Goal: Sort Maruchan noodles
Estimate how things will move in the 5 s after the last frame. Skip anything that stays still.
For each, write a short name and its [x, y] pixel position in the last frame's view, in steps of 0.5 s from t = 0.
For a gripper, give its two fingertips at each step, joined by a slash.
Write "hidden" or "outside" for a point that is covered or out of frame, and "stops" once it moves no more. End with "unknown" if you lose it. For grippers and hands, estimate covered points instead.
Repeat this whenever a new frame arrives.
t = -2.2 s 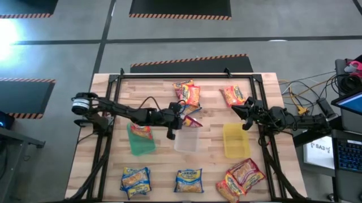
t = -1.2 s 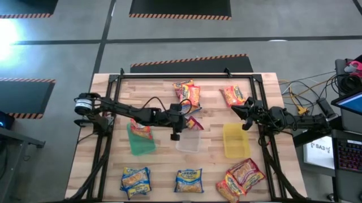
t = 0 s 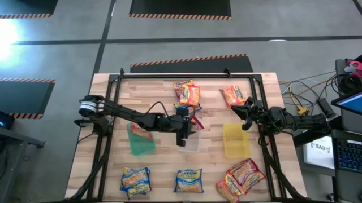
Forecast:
robot's left gripper: [196, 125]/[195, 131] [194, 122]/[194, 128] [193, 123]/[193, 128] [193, 123]/[193, 129] [172, 119]/[172, 125] [161, 115]/[161, 121] [160, 116]/[161, 123] [159, 108]/[161, 114] [158, 103]/[160, 109] [157, 99]/[159, 105] [157, 99]/[159, 105]
robot's right gripper: [231, 108]/[231, 108] [231, 108]/[231, 108] [231, 108]/[231, 108] [231, 108]/[231, 108] [231, 108]/[231, 108] [231, 108]/[231, 108] [231, 107]/[231, 107] [234, 104]/[234, 104] [232, 104]/[232, 104] [233, 102]/[233, 102] [235, 97]/[235, 96]

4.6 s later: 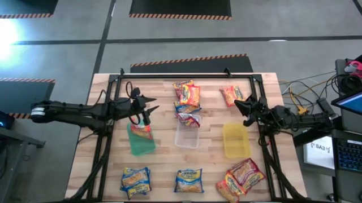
orange noodle packet: [232, 96] [232, 96] [232, 96] [232, 96] [232, 96] [233, 96] [234, 96] [230, 99] [227, 101] stops
robot's right gripper: [233, 102]/[233, 102] [233, 97]/[233, 97] [227, 89]/[227, 89] [228, 95]/[233, 94] [232, 97]/[238, 97] [236, 95]/[241, 95] [236, 94]/[242, 93] [228, 98]/[233, 98] [228, 96]/[233, 95] [229, 98]/[234, 97] [226, 99]/[230, 98]

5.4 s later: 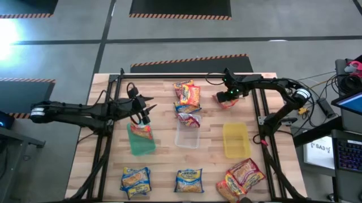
orange noodle packet: [226, 99] [224, 100] [215, 96] [205, 92] [196, 87] [192, 93] [190, 99] [191, 100] [190, 101] [188, 106] [186, 106]
robot's left gripper: [154, 99]/[156, 104] [154, 98]/[157, 104] [159, 103]/[161, 109] [164, 104]/[165, 110] [168, 97]/[170, 103] [172, 97]/[174, 105] [176, 94]/[179, 103] [184, 96]/[186, 105] [187, 98]/[188, 107] [187, 101]/[188, 105] [187, 104]/[187, 105]
robot's right gripper: [226, 99]/[226, 98] [226, 93]/[226, 93] [223, 89]/[223, 89] [214, 86]/[214, 86] [202, 84]/[202, 84] [197, 89]/[197, 89] [195, 96]/[195, 96] [195, 96]/[195, 96] [194, 97]/[194, 97] [193, 100]/[193, 100] [194, 102]/[194, 97]

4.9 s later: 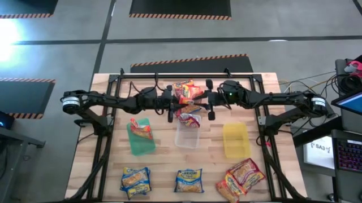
orange noodle packet: [188, 105] [178, 107] [167, 109] [157, 115] [147, 125] [146, 122] [140, 124] [141, 126] [142, 127] [144, 125] [146, 124]
green plastic container: [141, 138] [141, 138] [141, 138] [141, 138] [141, 138] [141, 138] [141, 138] [141, 138] [142, 137] [146, 132] [147, 128]
robot's left gripper: [187, 103]/[187, 104] [186, 103]/[186, 103] [170, 108]/[170, 108] [150, 118]/[150, 119] [144, 124]/[143, 125] [142, 121]/[142, 121] [137, 123]/[136, 124] [138, 125]/[138, 126] [138, 127]/[138, 128] [143, 122]/[143, 122] [144, 121]/[144, 123]
robot's right gripper: [194, 102]/[193, 98] [208, 95]/[210, 89] [223, 85]/[226, 82] [228, 79]/[233, 77] [225, 81]/[230, 79] [230, 77]/[235, 75] stops

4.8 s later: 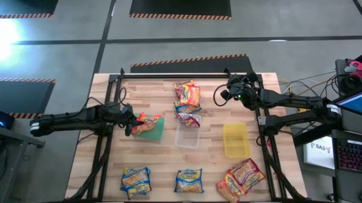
orange noodle packet: [145, 123] [147, 125] [148, 126] [148, 126] [148, 126] [148, 126] [148, 126] [148, 125] [144, 122] [140, 133] [138, 133]
orange noodle packet: [139, 129] [139, 129] [138, 129] [137, 129] [137, 129] [137, 129] [137, 129] [137, 129] [137, 129] [135, 134] [131, 135]
green plastic container: [148, 128] [147, 128] [146, 127] [146, 127] [146, 127] [146, 127] [146, 127] [146, 128] [147, 126] [143, 130] [140, 131]
robot's left gripper: [144, 122]/[144, 123] [143, 114]/[144, 118] [145, 113]/[146, 117] [149, 118]/[151, 122] [150, 119]/[153, 123] [152, 126]/[155, 130] [150, 126]/[153, 130] [151, 128]/[151, 128] [147, 121]/[147, 121] [144, 130]/[144, 130] [142, 130]/[142, 130]

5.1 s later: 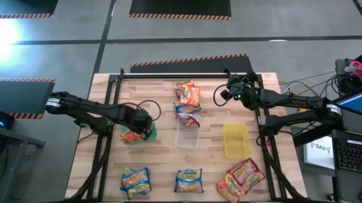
orange noodle packet: [131, 135] [131, 135] [131, 135] [131, 135] [131, 135] [131, 135] [133, 127] [137, 121] stops
robot's left gripper: [142, 128]/[142, 129] [140, 127]/[140, 128] [143, 124]/[143, 124] [150, 132]/[151, 133] [149, 131]/[152, 139] [151, 137]/[151, 141] [148, 141]/[148, 141] [137, 141]/[137, 141] [131, 139]/[131, 139] [131, 137]/[128, 138] [140, 133]/[137, 137]

